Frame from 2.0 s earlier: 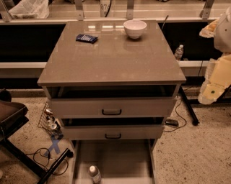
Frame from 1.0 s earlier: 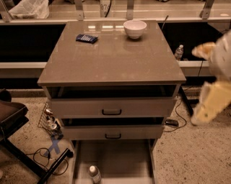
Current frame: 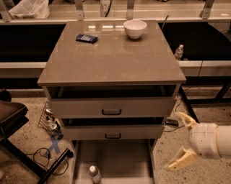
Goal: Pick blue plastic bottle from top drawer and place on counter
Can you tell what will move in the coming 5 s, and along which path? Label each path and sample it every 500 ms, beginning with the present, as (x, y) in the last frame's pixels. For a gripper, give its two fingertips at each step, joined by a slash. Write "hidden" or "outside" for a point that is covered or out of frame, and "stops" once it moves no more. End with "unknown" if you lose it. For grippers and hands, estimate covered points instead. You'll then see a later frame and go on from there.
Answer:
robot gripper with yellow fingers: (176, 113)/(166, 169) (172, 117)/(163, 171) (170, 118)/(163, 172) (164, 125)/(158, 177) (158, 133)/(154, 181) (153, 141)/(150, 183) (148, 149)/(147, 183) (144, 149)/(143, 183) (133, 148)/(130, 183) (123, 150)/(120, 183) (115, 151)/(112, 183)

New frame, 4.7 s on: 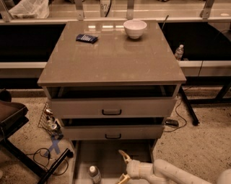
clear plastic bottle with white cap: (95, 175) (95, 175) (95, 175) (95, 175) (95, 175) (95, 174) (94, 174) (94, 174) (97, 171) (105, 163) (110, 155)
robot gripper with yellow fingers: (119, 151)/(116, 183) (113, 151)/(109, 183) (106, 151)/(103, 183) (101, 152)/(97, 183) (95, 156)/(93, 183) (90, 161)/(89, 180) (89, 164)/(88, 178) (89, 165)/(88, 180) (93, 161)/(91, 176) (101, 151)/(99, 167) (105, 143)/(103, 160)

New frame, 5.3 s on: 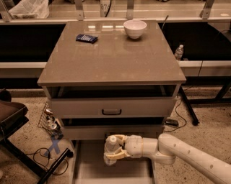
clear plastic bottle with white cap: (111, 151) (110, 147) (109, 134) (107, 115) (104, 87) (103, 64) (104, 42) (105, 41) stops
robot gripper with yellow fingers: (107, 138)/(104, 155) (106, 134)/(103, 150) (104, 119)/(100, 135) (101, 99)/(96, 116) (98, 71)/(91, 87) (97, 47)/(89, 63) (98, 25)/(89, 40) (100, 25)/(92, 39) (101, 28)/(94, 39) stops

